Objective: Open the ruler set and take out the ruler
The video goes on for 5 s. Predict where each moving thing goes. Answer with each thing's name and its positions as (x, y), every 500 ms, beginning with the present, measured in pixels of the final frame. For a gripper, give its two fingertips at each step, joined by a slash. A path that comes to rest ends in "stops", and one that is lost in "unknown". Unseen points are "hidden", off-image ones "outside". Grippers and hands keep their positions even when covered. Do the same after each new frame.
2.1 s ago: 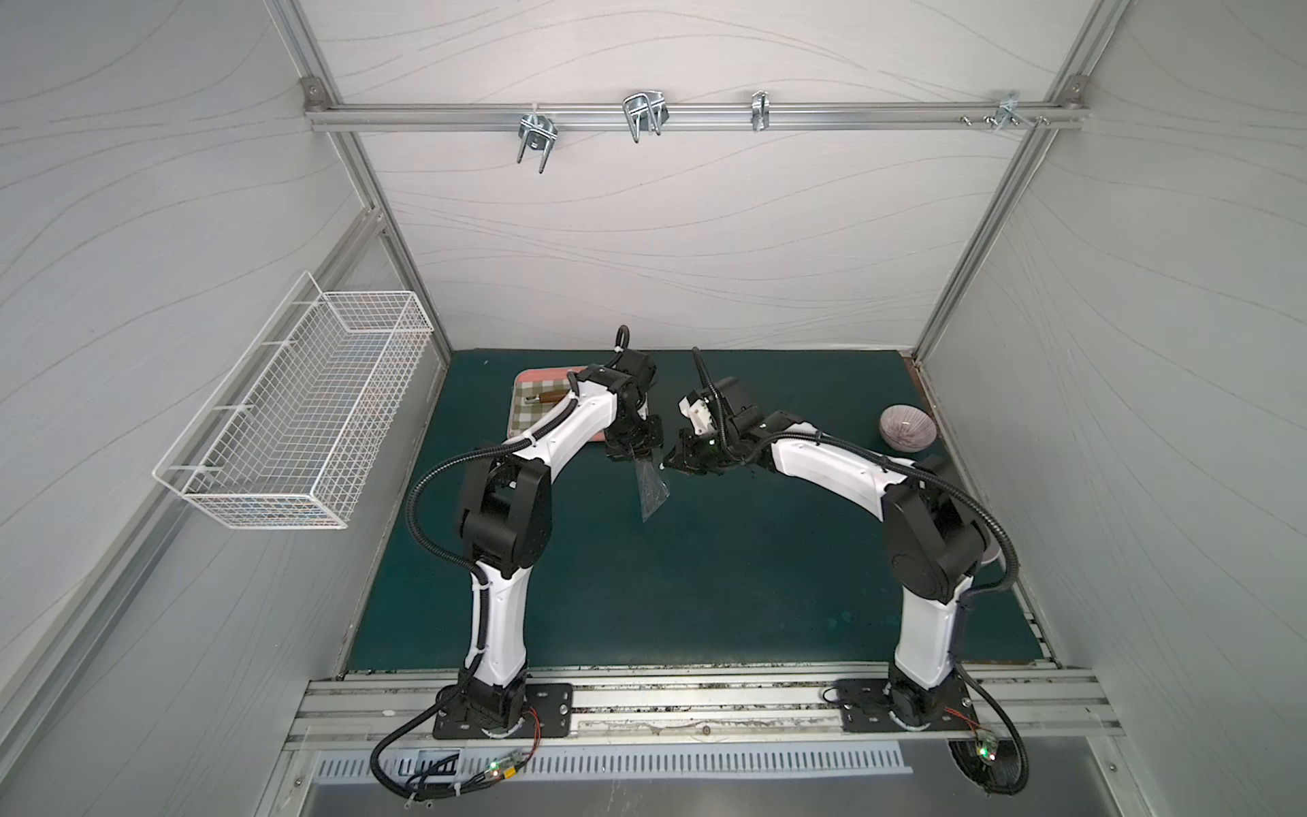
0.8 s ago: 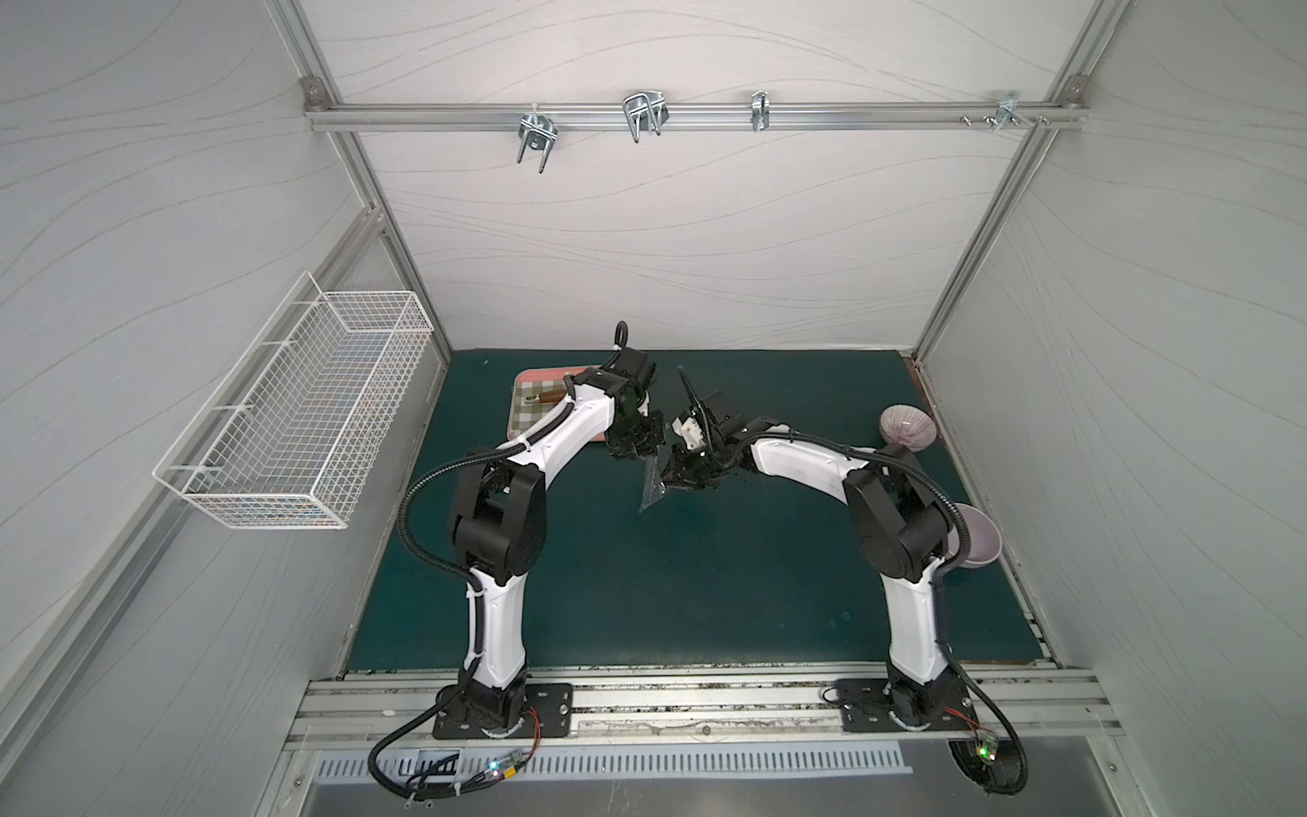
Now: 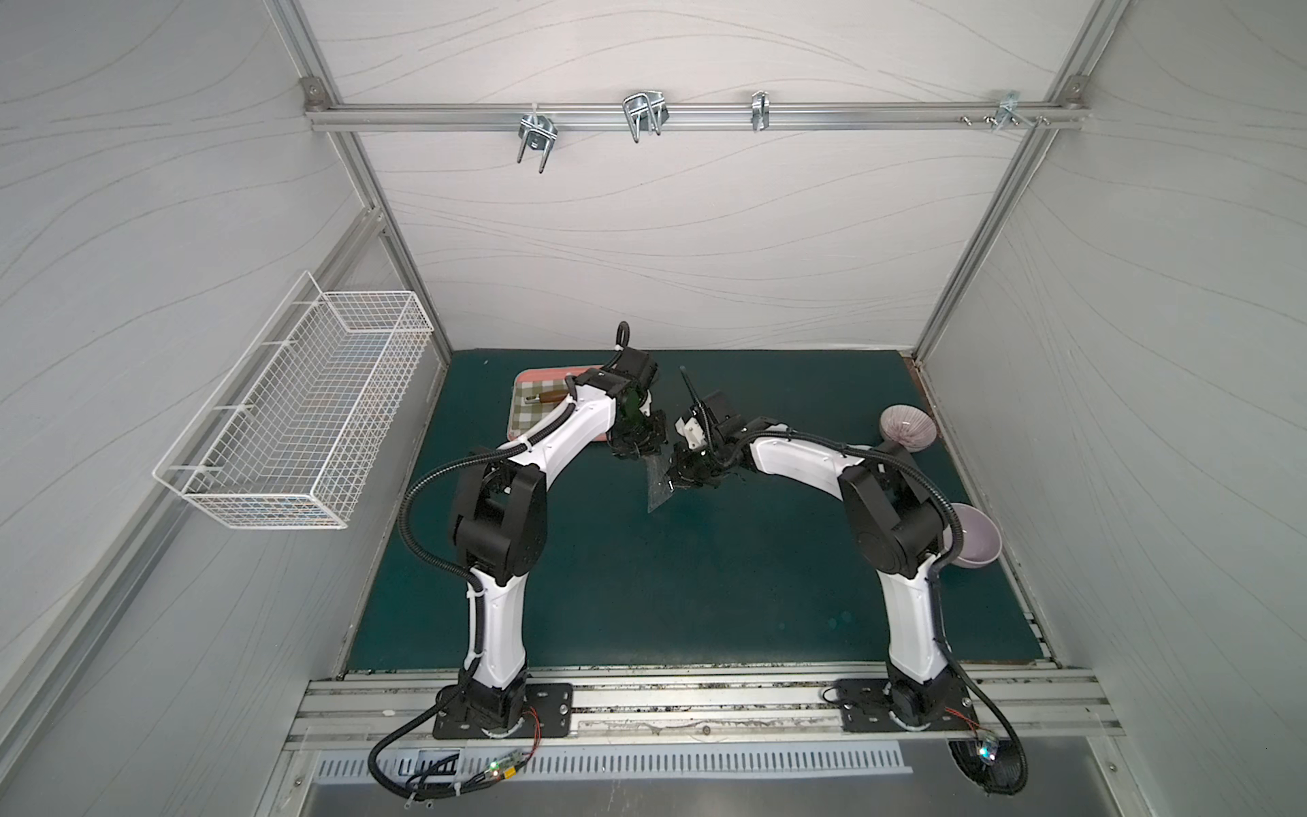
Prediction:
clear protractor: (660, 478) (664, 479) (666, 480) (666, 480) (666, 482) (666, 480) (676, 476) (702, 467) (752, 468) (758, 478) (761, 481)
robot's right gripper: (665, 480)/(665, 480) (675, 477)/(675, 477) (676, 474)/(679, 475) (675, 473)/(682, 474) (675, 480)/(680, 481) (671, 473)/(672, 473) (684, 468)/(684, 468) (708, 460)/(709, 460) (761, 458)/(761, 458) (774, 476)/(774, 476) (778, 482)/(781, 483)

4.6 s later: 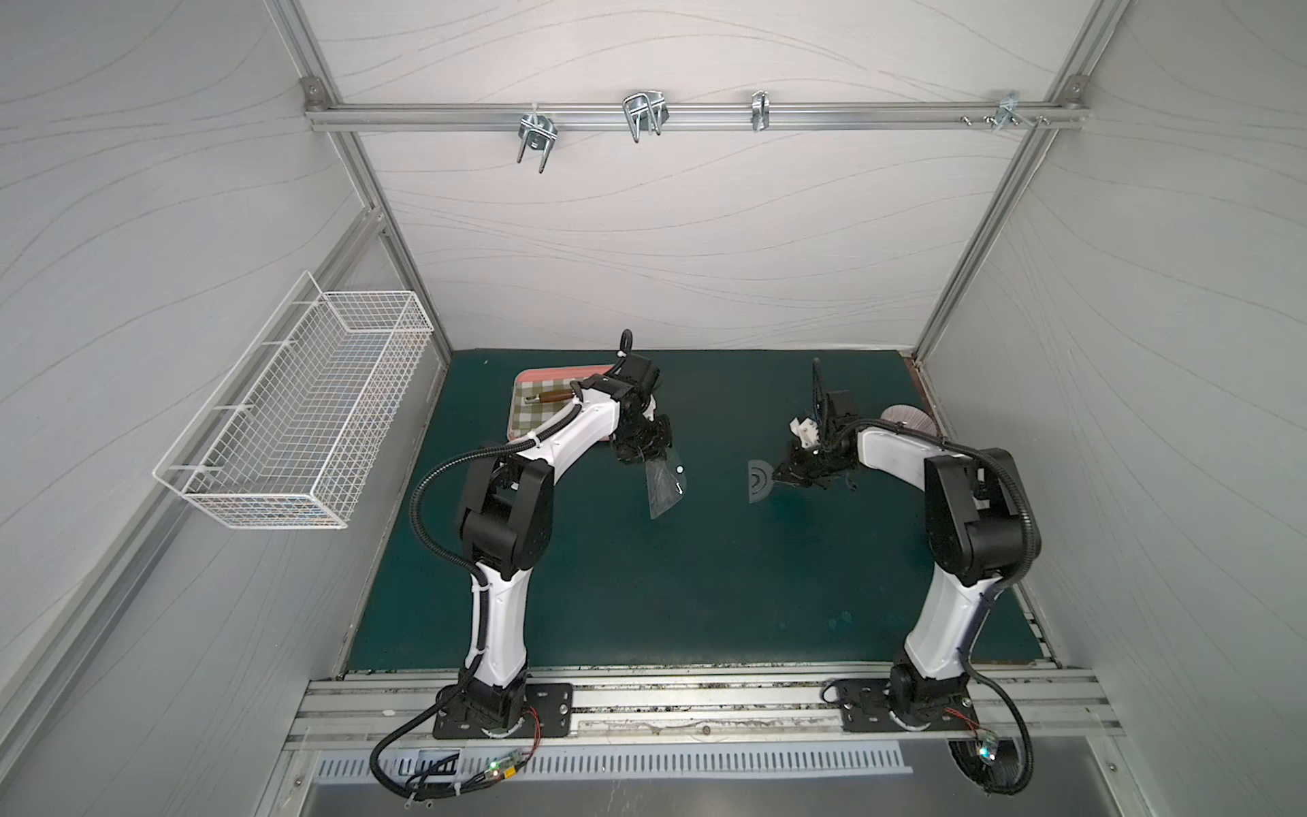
clear triangular set square: (666, 486) (666, 486) (666, 486) (663, 487) (660, 488) (659, 488) (658, 486) (659, 486) (668, 484) (688, 472) (707, 454)
robot's right gripper: (774, 477)/(774, 478) (778, 480)/(783, 482) (742, 464)/(750, 465) (684, 464)/(692, 465) (669, 480)/(676, 481) (665, 488)/(672, 489) (663, 492)/(670, 493) (665, 492)/(665, 492) (682, 493)/(682, 493) (704, 483)/(704, 483) (723, 460)/(723, 460)

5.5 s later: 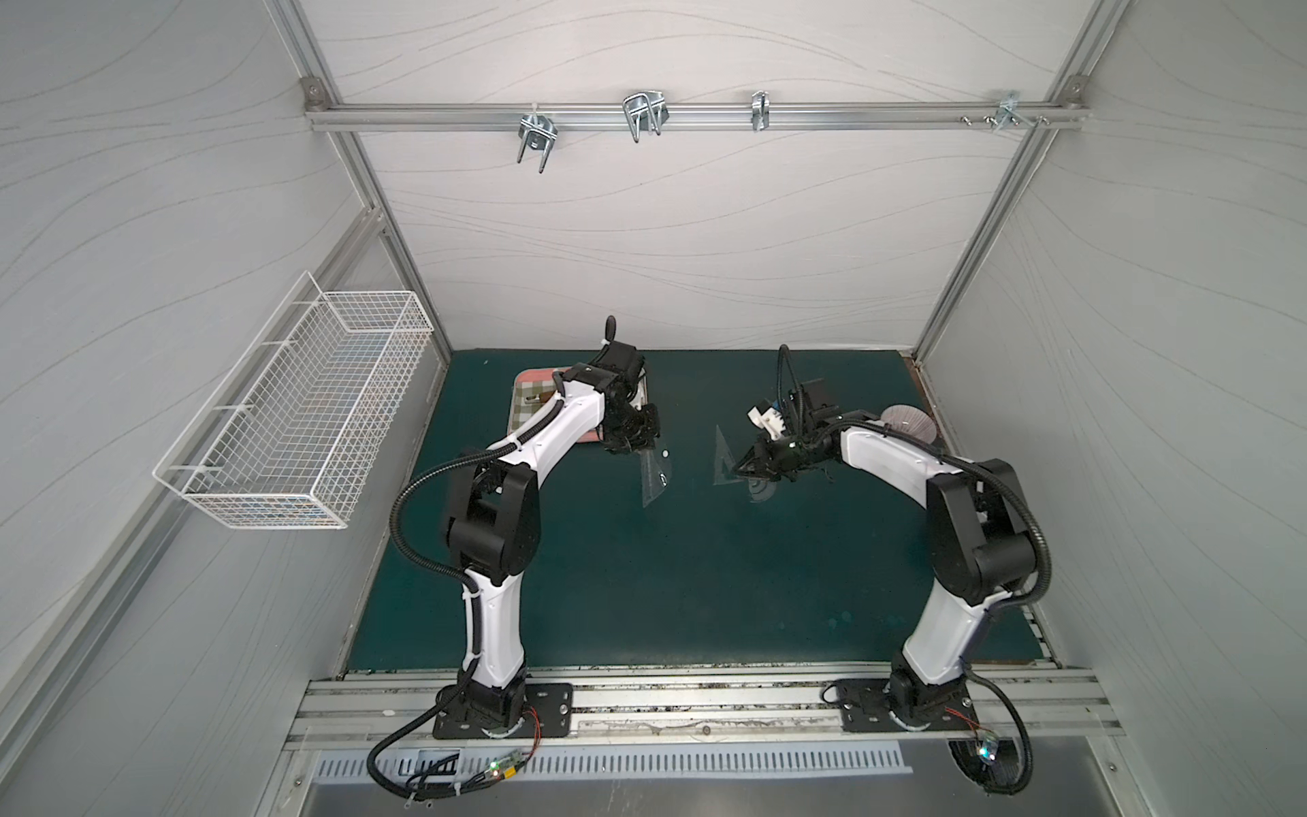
clear plastic pouch: (656, 470) (651, 471) (652, 479) (657, 483) (666, 488) (668, 490) (668, 488) (668, 489) (670, 490) (673, 492) (683, 492)
clear triangular set square: (727, 462) (718, 478) stops
clear straight ruler: (651, 470) (649, 471) (650, 479) (655, 483) (662, 488) (662, 490) (662, 488) (663, 489) (666, 490) (669, 490) (681, 484)
robot's left gripper: (653, 448)/(653, 447) (645, 459)/(645, 459) (647, 461)/(648, 461) (652, 463)/(653, 462) (668, 466)/(668, 465) stops
robot's right gripper: (735, 472)/(735, 472) (726, 488)/(727, 488) (725, 497)/(730, 499) (727, 489)/(736, 493) (695, 462)/(703, 464) (679, 478)/(686, 481) (668, 482)/(674, 484) (664, 482)/(669, 484) (664, 482)/(664, 482) (671, 484)/(671, 484) (684, 481)/(684, 481)

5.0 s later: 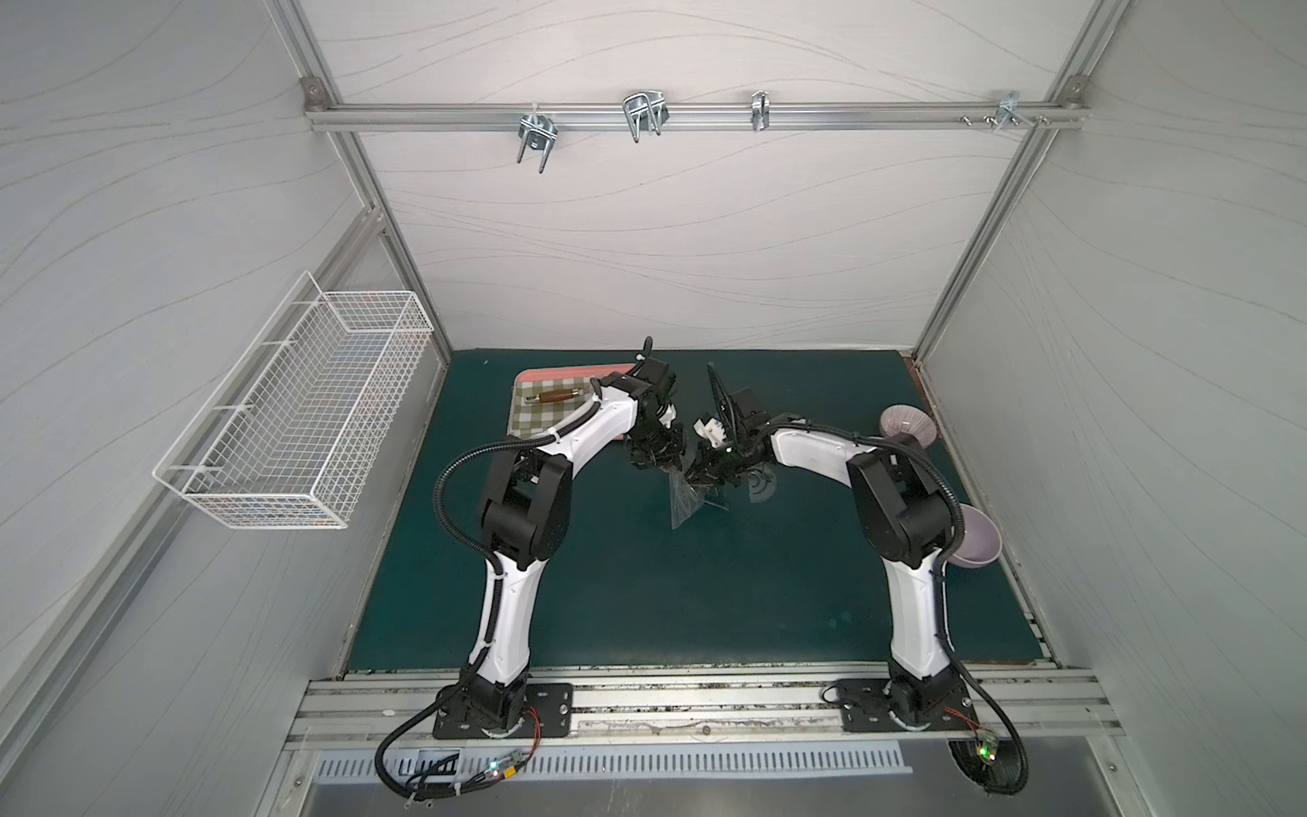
clear plastic pouch: (684, 492) (689, 492) (690, 490) (665, 491) (635, 501) (624, 506) (624, 506) (625, 508) (633, 504) stops
clear straight ruler: (682, 484) (693, 471) (719, 447) (712, 453) (683, 475) (665, 491) stops
robot's left gripper: (678, 469)/(679, 468) (680, 469)/(680, 469) (680, 469)/(680, 469) (660, 476)/(661, 476) (628, 478)/(628, 478) (620, 485)/(621, 485) (620, 486)/(621, 486) (627, 487)/(628, 487) (635, 482)/(636, 482) stops
robot's right gripper: (684, 481)/(684, 481) (693, 473)/(693, 473) (724, 450)/(724, 450) (729, 446)/(729, 446) (680, 479)/(680, 479) (669, 488)/(669, 488) (670, 492)/(676, 493) (674, 470)/(681, 472) (651, 482)/(656, 484) (646, 494)/(652, 496) (642, 496)/(648, 498)

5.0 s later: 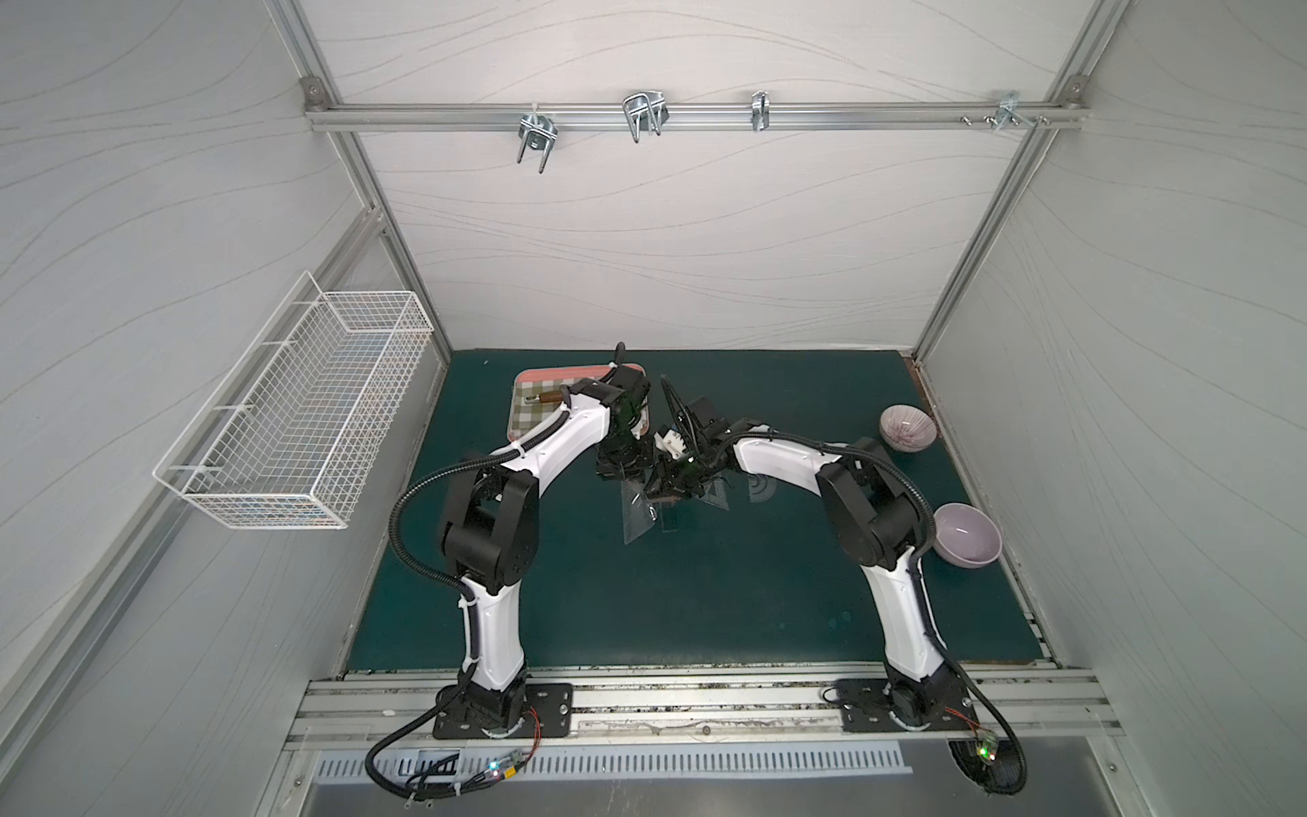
clear plastic pouch: (639, 507) (641, 509) (638, 509) (644, 506) (655, 502) (663, 502) (665, 502) (668, 502) (664, 501) stops
robot's right gripper: (642, 497)/(649, 499) (642, 498)/(649, 499) (654, 501)/(662, 502) (656, 498)/(665, 498) (654, 490)/(663, 490) (661, 486)/(670, 485) (668, 484)/(677, 483) (671, 483)/(681, 482) (670, 486)/(679, 485) (672, 495)/(682, 494) (674, 497)/(683, 496)

